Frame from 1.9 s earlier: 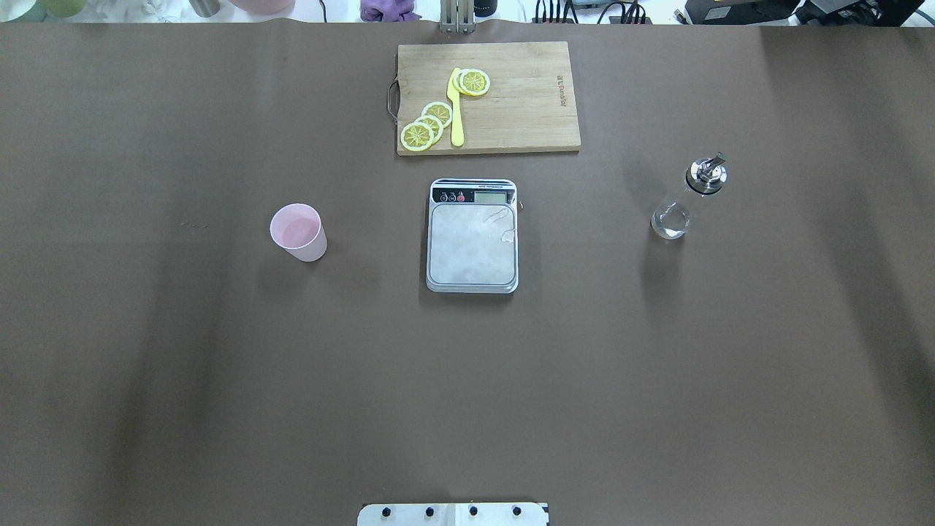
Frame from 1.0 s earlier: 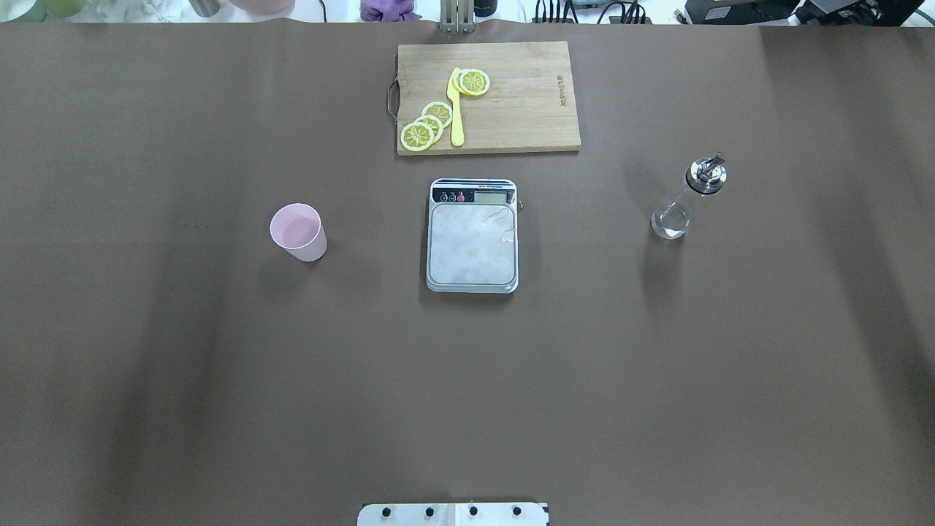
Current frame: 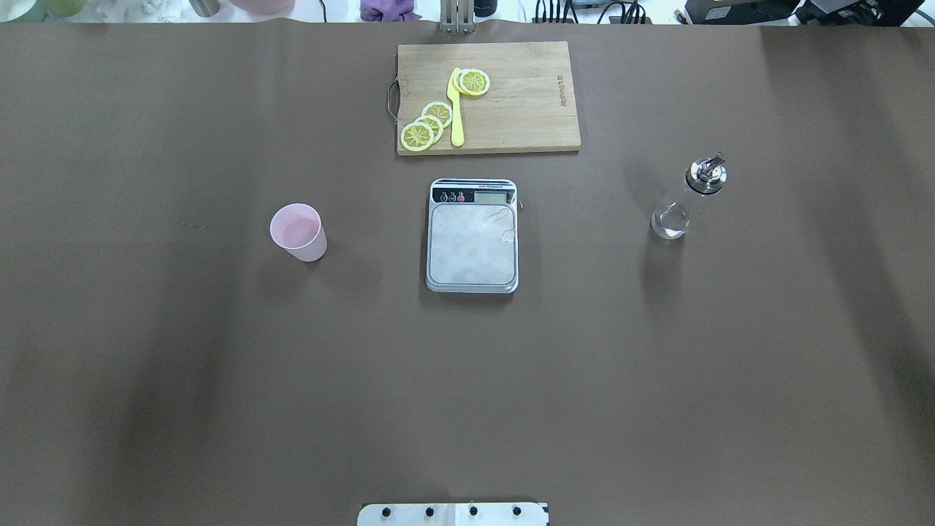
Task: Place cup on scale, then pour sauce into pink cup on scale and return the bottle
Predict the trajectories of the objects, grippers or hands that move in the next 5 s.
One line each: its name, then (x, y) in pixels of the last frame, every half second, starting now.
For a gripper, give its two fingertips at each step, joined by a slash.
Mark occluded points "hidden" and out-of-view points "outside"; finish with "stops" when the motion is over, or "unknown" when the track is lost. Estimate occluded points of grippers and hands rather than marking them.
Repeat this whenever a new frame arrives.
robot's left gripper: outside outside outside outside outside outside outside outside (77, 148)/(137, 131) (186, 178)/(242, 158) (241, 213)/(294, 196)

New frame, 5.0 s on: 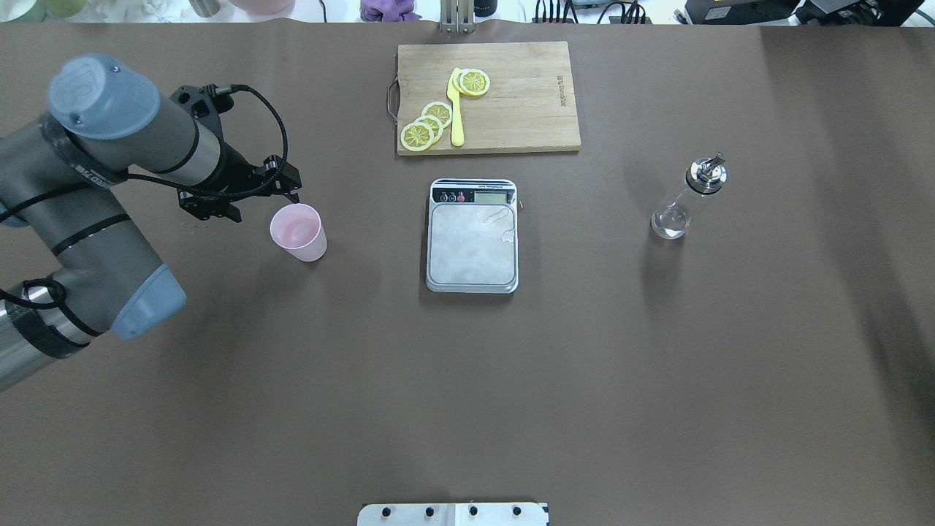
pink plastic cup: (298, 231) (298, 231) (298, 231) (287, 220) (304, 198) (363, 172) (416, 180) (448, 204) (457, 212) stops
robot's left gripper: (242, 215)/(295, 198) (251, 227)/(298, 213) (262, 233)/(295, 223) (276, 231)/(277, 230) (255, 195)/(257, 194) (318, 161)/(319, 160) (397, 186)/(398, 185) (428, 213)/(429, 212) (436, 219)/(437, 218) (439, 224)/(443, 221) (419, 230)/(461, 204)
robot's right gripper: outside outside outside outside outside outside outside outside (932, 200)/outside stops

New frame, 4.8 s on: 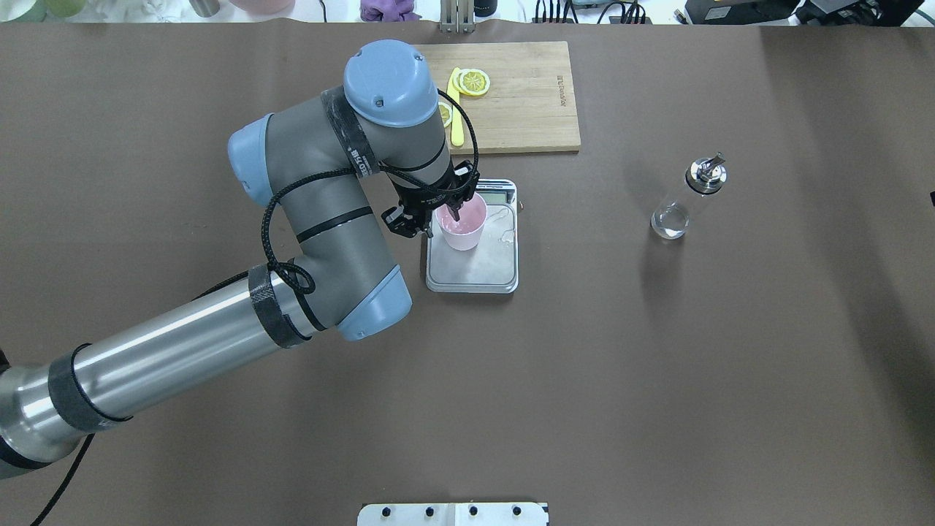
robot's left gripper: (432, 229)/(451, 217) (395, 225)/(448, 193) (339, 223)/(400, 197) (327, 226)/(387, 201) (318, 225)/(377, 200) (316, 224)/(375, 199) (318, 221)/(376, 197) stops
robot's right gripper: (932, 201)/outside (923, 190)/outside (852, 191)/(902, 184) (747, 241)/(805, 228) (693, 241)/(754, 229) (685, 222)/(745, 207) (691, 228)/(750, 211) (686, 233)/(739, 216) (679, 240)/(728, 224) (669, 235)/(717, 218) (660, 223)/(708, 204)

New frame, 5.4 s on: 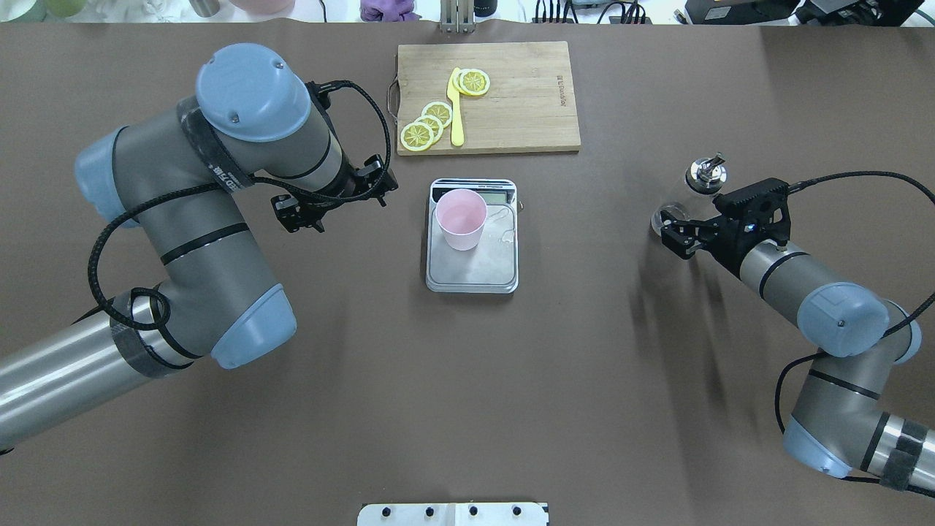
clear glass sauce bottle with metal spout: (688, 199) (691, 193) (695, 155) (664, 105) (626, 92) (587, 130) (580, 143) (574, 157) (568, 162) (564, 155) (560, 147)
robot's left gripper: (324, 224)/(380, 200) (324, 224)/(380, 201) (321, 224)/(378, 201) (282, 178)/(341, 160) (161, 141)/(225, 136) (72, 119)/(140, 117) (58, 111)/(126, 107) stops
robot's right gripper: (662, 214)/(709, 196) (669, 200)/(704, 189) (676, 163)/(712, 149) (648, 122)/(684, 98) (614, 109)/(648, 79) (582, 152)/(607, 119) (587, 171)/(599, 139) (590, 179)/(592, 149) (561, 177)/(560, 148) (560, 169)/(554, 141) (564, 161)/(552, 133)

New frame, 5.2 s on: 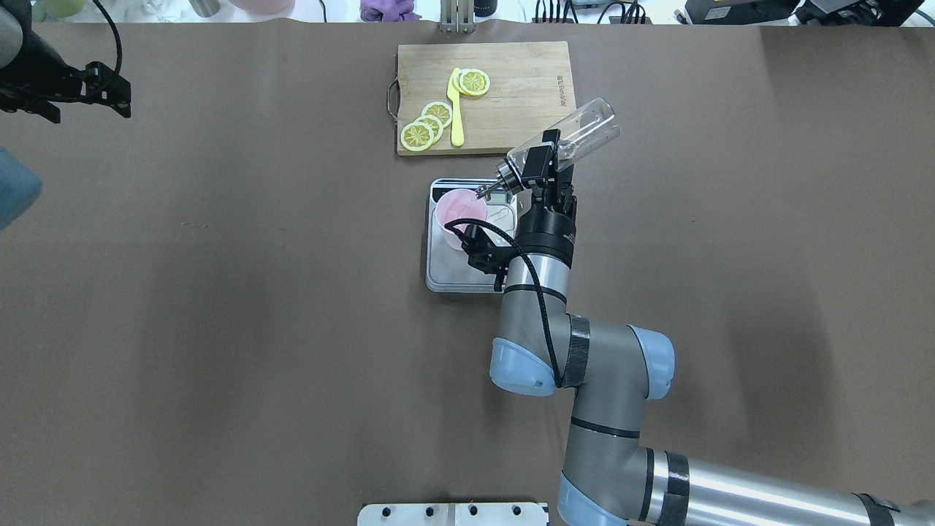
clear glass sauce bottle with metal spout: (558, 145) (557, 143) (564, 149) (564, 161) (585, 150) (641, 132) (732, 117) (780, 134) (789, 154) (792, 162) (793, 167)
robot's right gripper: (565, 159)/(552, 132) (563, 157)/(551, 130) (569, 161)/(565, 133) (559, 173)/(573, 146) (551, 162)/(581, 136) (627, 137)/(668, 114) (721, 116)/(763, 102) (757, 145)/(796, 136) (769, 164)/(807, 155) (771, 170)/(809, 160) (772, 172)/(810, 163)

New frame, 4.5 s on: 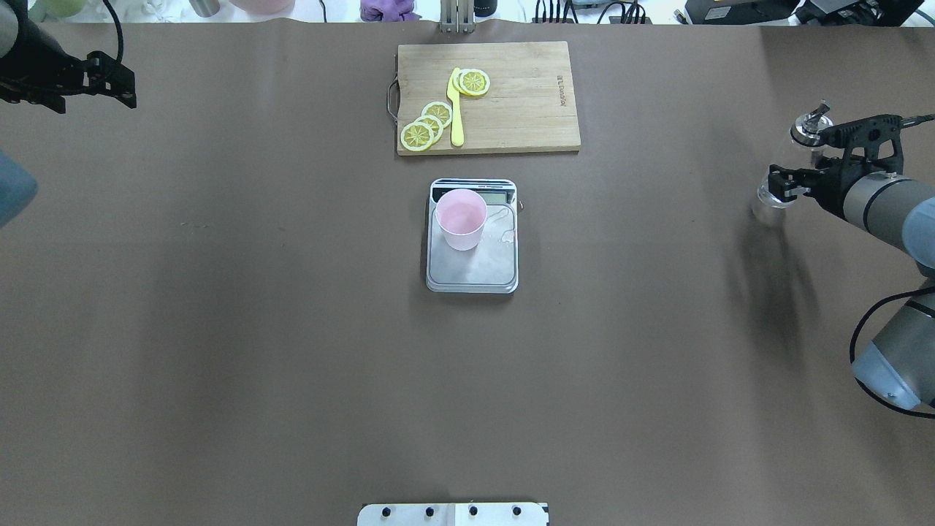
clear glass sauce bottle with metal spout: (792, 162) (793, 167) (794, 172) (796, 176) (799, 177) stops
robot's left gripper: (65, 106)/(131, 102) (65, 107)/(131, 103) (65, 107)/(131, 103) (65, 108)/(131, 104) (65, 108)/(130, 104) (64, 109)/(129, 105) (63, 108)/(129, 105) (64, 110)/(129, 106) (50, 118)/(114, 114) outside outside
robot's right gripper: (771, 170)/(809, 160) (772, 172)/(810, 163) (772, 176)/(809, 167) (766, 182)/(814, 170) (795, 202)/(850, 188) (851, 244)/(906, 228) (929, 207)/outside outside outside outside outside

